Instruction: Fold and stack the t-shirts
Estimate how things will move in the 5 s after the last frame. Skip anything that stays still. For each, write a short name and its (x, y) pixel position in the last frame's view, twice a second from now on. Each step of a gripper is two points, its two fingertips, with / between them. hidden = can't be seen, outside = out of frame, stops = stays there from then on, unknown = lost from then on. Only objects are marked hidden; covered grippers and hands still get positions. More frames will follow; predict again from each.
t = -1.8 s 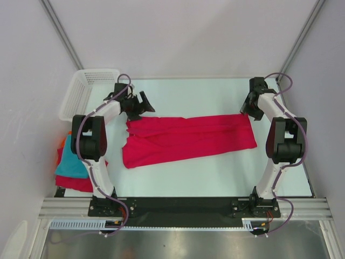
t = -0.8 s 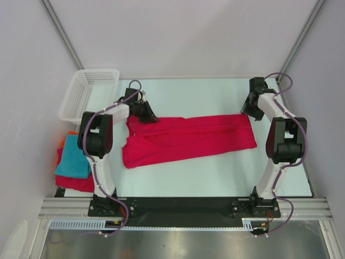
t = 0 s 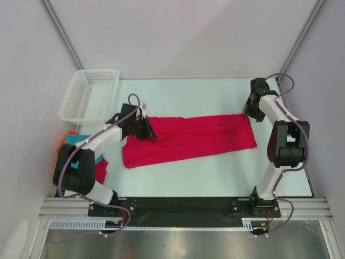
robot's left gripper: (157, 137)/(157, 137) (145, 151)/(158, 148) (147, 137)/(161, 134) (154, 134)/(167, 133) (160, 137)/(162, 137) (156, 134)/(156, 134) (141, 151)/(141, 151) (126, 160)/(144, 155) (133, 147)/(151, 144) (125, 153)/(141, 146) (132, 153)/(136, 150)
robot's right gripper: (247, 117)/(256, 121) (243, 117)/(252, 121) (245, 116)/(254, 120) (245, 116)/(254, 120) (245, 116)/(254, 120) (245, 119)/(254, 122) (243, 123)/(252, 126) (238, 122)/(247, 125) (239, 122)/(248, 125) (223, 125)/(233, 127) (221, 124)/(231, 126)

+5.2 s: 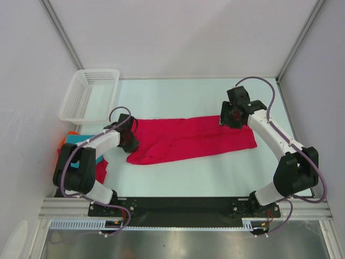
red t-shirt: (189, 139) (181, 133) (176, 131) (174, 130) (174, 130) (174, 130) (174, 130) (173, 132) (172, 136) (171, 140) (170, 144)
robot's left gripper: (136, 150)/(136, 150) (126, 136)/(126, 136) (119, 123)/(129, 116) (132, 116)/(146, 108) (189, 131)/(201, 129) (202, 140)/(214, 137) (202, 140)/(216, 139) (201, 148)/(216, 148) (190, 162)/(205, 161) (190, 162)/(205, 162) (171, 147)/(188, 147)
robot's right gripper: (221, 125)/(230, 127) (218, 124)/(228, 125) (217, 118)/(226, 119) (218, 120)/(227, 122) (222, 121)/(232, 123) (224, 121)/(234, 123) (227, 119)/(237, 121) (229, 117)/(239, 120) (231, 116)/(241, 119) (230, 117)/(240, 119) (209, 113)/(218, 116)

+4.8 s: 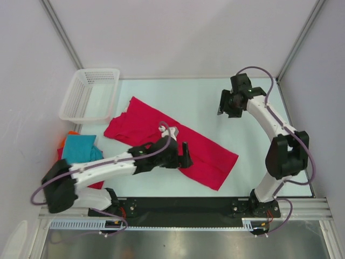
red t-shirt: (170, 144) (170, 144) (172, 142) (179, 138) (187, 134) (202, 127) stops
robot's left gripper: (175, 162)/(192, 162) (156, 151)/(174, 150) (144, 161)/(163, 159) (144, 161)/(162, 159) (143, 162)/(161, 160) (145, 162)/(162, 160) (172, 178)/(186, 178) (202, 182)/(215, 184) (206, 182)/(219, 184) (188, 170)/(203, 173) (204, 172)/(217, 171)
robot's right gripper: (218, 114)/(228, 116) (185, 115)/(193, 117) (173, 116)/(180, 119) (167, 124)/(167, 124) (193, 109)/(193, 109) (211, 102)/(215, 105) (222, 90)/(230, 93) (224, 98)/(233, 102) (224, 101)/(233, 104) (220, 104)/(230, 107) (226, 108)/(236, 111)

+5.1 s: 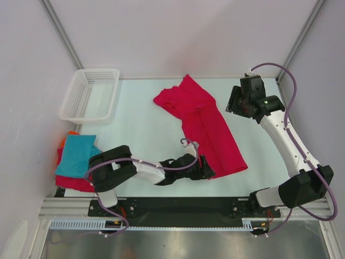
red t-shirt: (203, 127) (199, 130) (188, 138) (187, 139) (187, 139) (187, 139) (185, 142) (184, 144) (184, 137) (185, 130) (185, 128)
robot's left gripper: (207, 174)/(215, 173) (199, 175)/(199, 175) (166, 186)/(166, 186) (162, 188)/(162, 188) (163, 188)/(163, 188) (163, 187)/(163, 187) (162, 186)/(162, 186) (162, 186)/(162, 186) (159, 157)/(159, 157) (165, 133)/(165, 133) (159, 128)/(171, 122)
robot's right gripper: (227, 109)/(237, 111) (228, 111)/(238, 113) (216, 119)/(226, 120) (204, 167)/(214, 168) (206, 187)/(216, 188) (200, 193)/(210, 194) (200, 194)/(200, 194) (196, 196)/(196, 196) (207, 156)/(207, 156) (204, 136)/(204, 136) (199, 134)/(208, 135)

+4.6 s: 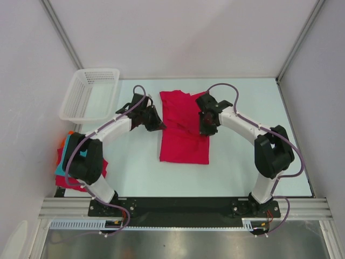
red t-shirt: (185, 128) (185, 128) (185, 128) (185, 128) (185, 130) (187, 134) (189, 140) (191, 134) (192, 132) stops
robot's left gripper: (166, 127)/(166, 127) (158, 131)/(171, 124) (153, 153)/(167, 147) (158, 160)/(171, 154) (167, 157)/(170, 155) (166, 161)/(166, 161) (165, 158)/(165, 158) (180, 120)/(180, 120) (175, 127)/(186, 121) (167, 128)/(180, 122) (164, 138)/(176, 132)
robot's right gripper: (202, 135)/(205, 135) (198, 133)/(207, 133) (199, 153)/(209, 152) (202, 161)/(212, 161) (202, 161)/(203, 161) (201, 168)/(201, 168) (201, 168)/(201, 168) (209, 133)/(209, 133) (213, 131)/(217, 131) (212, 126)/(221, 126) (209, 131)/(219, 130)

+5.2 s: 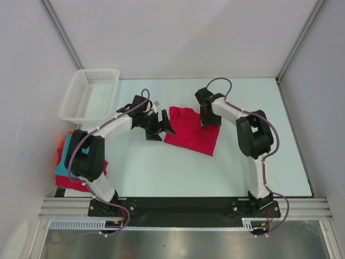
robot's left gripper: (162, 140)/(175, 134) (160, 144)/(173, 138) (160, 148)/(172, 142) (159, 151)/(171, 145) (156, 153)/(169, 147) (155, 152)/(168, 147) (155, 155)/(168, 150) (154, 154)/(168, 149) (156, 147)/(169, 142) (173, 123)/(174, 123) (171, 120)/(178, 118)
robot's right gripper: (208, 127)/(216, 127) (207, 114)/(215, 114) (194, 108)/(203, 108) (185, 108)/(194, 107) (189, 95)/(199, 94) (193, 101)/(203, 100) (199, 107)/(208, 106) (200, 107)/(209, 106) (202, 98)/(212, 98) (192, 146)/(203, 144) (198, 164)/(209, 163)

